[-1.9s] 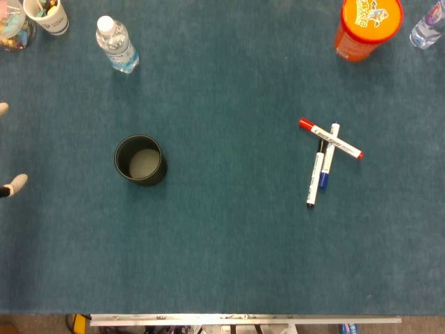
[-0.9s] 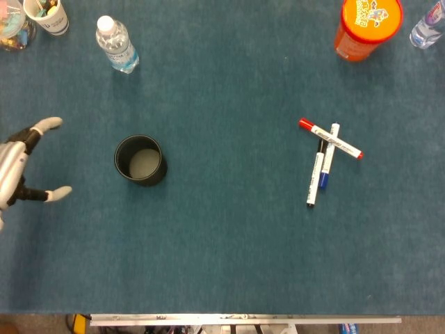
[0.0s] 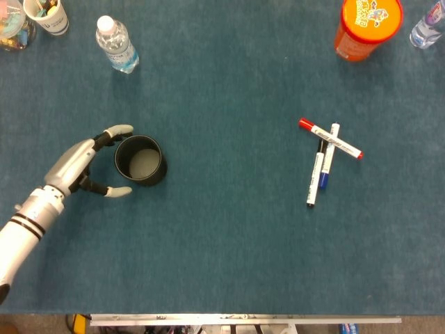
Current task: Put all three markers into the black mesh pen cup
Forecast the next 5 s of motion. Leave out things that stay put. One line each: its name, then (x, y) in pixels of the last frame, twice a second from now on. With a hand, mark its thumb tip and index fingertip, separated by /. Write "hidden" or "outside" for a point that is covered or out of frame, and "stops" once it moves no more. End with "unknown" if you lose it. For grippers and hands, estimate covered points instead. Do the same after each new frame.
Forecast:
black mesh pen cup: (141, 161) (141, 161) (142, 161) (140, 158) (135, 151) (138, 159) (140, 169) (137, 172) (132, 171) (129, 171) (126, 171)
left robot hand: (131, 190)/(133, 129) (146, 186)/(147, 126) (151, 184)/(152, 132) (152, 180)/(152, 133) (147, 175)/(149, 127) (149, 185)/(152, 136) (151, 196)/(155, 146) (148, 199)/(152, 149) (144, 197)/(147, 148) (141, 197)/(144, 147) (138, 197)/(141, 148)
right robot hand: outside outside outside outside (410, 161)/(401, 141) (367, 179)/(355, 165) (334, 196)/(317, 185) (329, 202)/(311, 191) (323, 202)/(307, 194) (320, 197)/(305, 190) (317, 194)/(306, 190)

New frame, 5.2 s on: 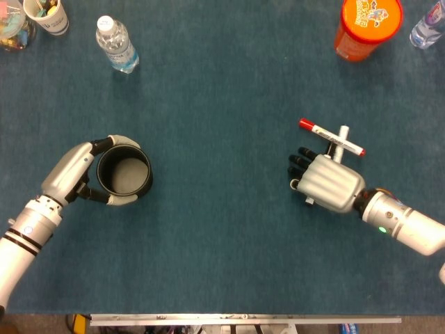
black mesh pen cup: (124, 171) (127, 167) (140, 159) (158, 162) (180, 165) (194, 162) (193, 157) (177, 159) (169, 164) stops
black-capped marker: (321, 174) (315, 158) (284, 147) (245, 153) (215, 160) (204, 163) (203, 165) (185, 160) (177, 167) stops
left robot hand: (137, 197)/(140, 148) (139, 192)/(142, 143) (151, 184)/(154, 135) (168, 186)/(172, 138) (188, 191)/(195, 142) (201, 188)/(208, 139) (200, 184)/(208, 135) (185, 185)/(192, 135) (177, 191)/(184, 142) stops
right robot hand: (316, 193)/(307, 190) (306, 178)/(303, 172) (279, 165)/(277, 153) (242, 167)/(240, 154) (214, 167)/(213, 154) (205, 171)/(198, 144) (218, 174)/(197, 120) (286, 153)/(274, 123) (351, 163)/(339, 144) (375, 160)/(361, 143) (380, 159)/(365, 142)

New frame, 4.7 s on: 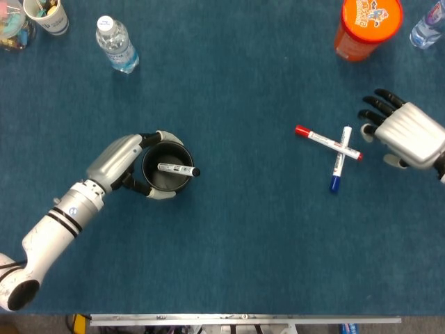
black mesh pen cup: (168, 167) (167, 167) (162, 166) (154, 163) (151, 164) stops
black-capped marker: (176, 169) (175, 169) (170, 168) (163, 165) (161, 165) (159, 166) stops
red-capped marker: (329, 143) (329, 143) (324, 141) (297, 141) (290, 149) (291, 148) (290, 148) (288, 152) stops
left robot hand: (175, 194)/(183, 145) (175, 193)/(182, 145) (170, 192)/(177, 143) (164, 190)/(170, 141) (161, 191)/(167, 141) stops
right robot hand: (385, 158)/(369, 141) (375, 161)/(361, 143) (357, 157)/(343, 142) (327, 159)/(312, 142) (329, 173)/(316, 159) (330, 178)/(317, 167) (331, 182)/(318, 174) (329, 181)/(317, 175) (331, 181)/(320, 175) (334, 180)/(323, 175) (337, 180)/(325, 175)

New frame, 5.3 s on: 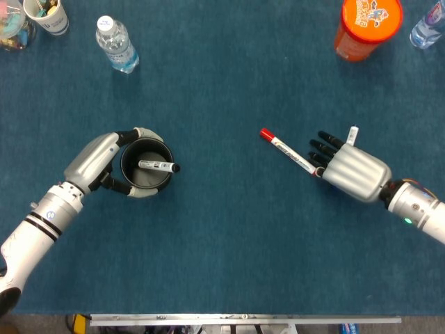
black mesh pen cup: (147, 164) (149, 163) (165, 164) (185, 167) (198, 167) (195, 164) (180, 163) (168, 165) (161, 164) (156, 163) (150, 161)
black-capped marker: (156, 166) (159, 164) (174, 166) (193, 170) (205, 170) (201, 169) (183, 174) (173, 175) (166, 174) (161, 172) (156, 171)
blue-capped marker: (343, 158) (334, 157) (301, 147) (252, 154) (215, 162) (203, 165) (187, 166) (175, 167) (168, 165) (163, 164) (158, 162)
left robot hand: (157, 191)/(163, 141) (160, 190)/(166, 140) (175, 190)/(181, 141) (192, 194)/(201, 145) (203, 194)/(213, 145) (201, 192)/(210, 142) (186, 191)/(195, 142) (175, 192)/(183, 142) (169, 191)/(176, 142) (164, 189)/(171, 140) (159, 188)/(165, 139)
right robot hand: (337, 179)/(327, 175) (327, 174)/(322, 165) (298, 164)/(296, 151) (254, 167)/(252, 152) (220, 173)/(218, 156) (221, 170)/(212, 145) (260, 160)/(242, 115) (325, 161)/(309, 141) (334, 166)/(316, 154) (317, 167)/(301, 158) (306, 164)/(290, 157)

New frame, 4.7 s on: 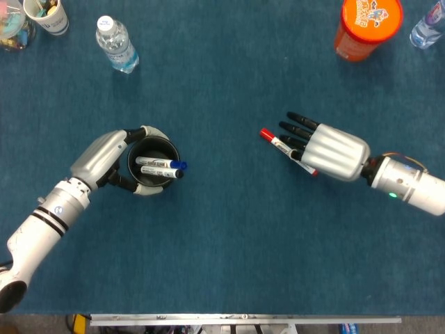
black mesh pen cup: (154, 162) (147, 161) (143, 160) (140, 159) (137, 159) (142, 160) (167, 164) (189, 160) (200, 159) (196, 155) (191, 153)
black-capped marker: (159, 172) (154, 170) (150, 168) (146, 168) (144, 167) (149, 168) (174, 172) (194, 168) (205, 168) (202, 165) (197, 163)
blue-capped marker: (161, 163) (156, 161) (152, 160) (148, 159) (145, 159) (151, 159) (175, 164) (196, 159) (208, 159) (206, 156) (202, 154)
red-capped marker: (289, 152) (284, 148) (279, 148) (277, 149) (286, 146) (276, 138) (250, 139) (215, 152) (206, 152) (203, 148) (199, 145)
left robot hand: (163, 189)/(169, 139) (157, 188)/(163, 138) (154, 187)/(158, 137) (150, 186)/(155, 136) (148, 185)/(152, 136) (153, 186)/(158, 137) (175, 190)/(183, 141) (195, 186)/(204, 137) (206, 186)/(216, 136) (202, 183)/(211, 134) (197, 179)/(205, 131)
right robot hand: (312, 166)/(296, 158) (301, 163)/(286, 156) (292, 165)/(277, 158) (286, 166)/(272, 160) (286, 161)/(274, 157) (275, 154)/(268, 146) (250, 150)/(246, 138) (215, 162)/(211, 150) (205, 163)/(202, 150) (225, 151)/(211, 118) (261, 136)/(241, 88)

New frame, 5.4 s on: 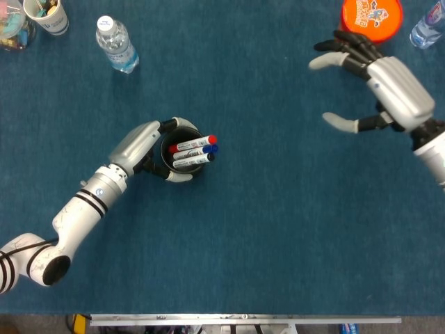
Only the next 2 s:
left robot hand: (192, 177)/(197, 129) (191, 177)/(197, 130) (186, 178)/(189, 108) (155, 172)/(157, 97) (101, 151)/(90, 74)
right robot hand: (323, 115)/(309, 66) (338, 111)/(327, 59) (345, 106)/(334, 54) (381, 107)/(372, 60) outside

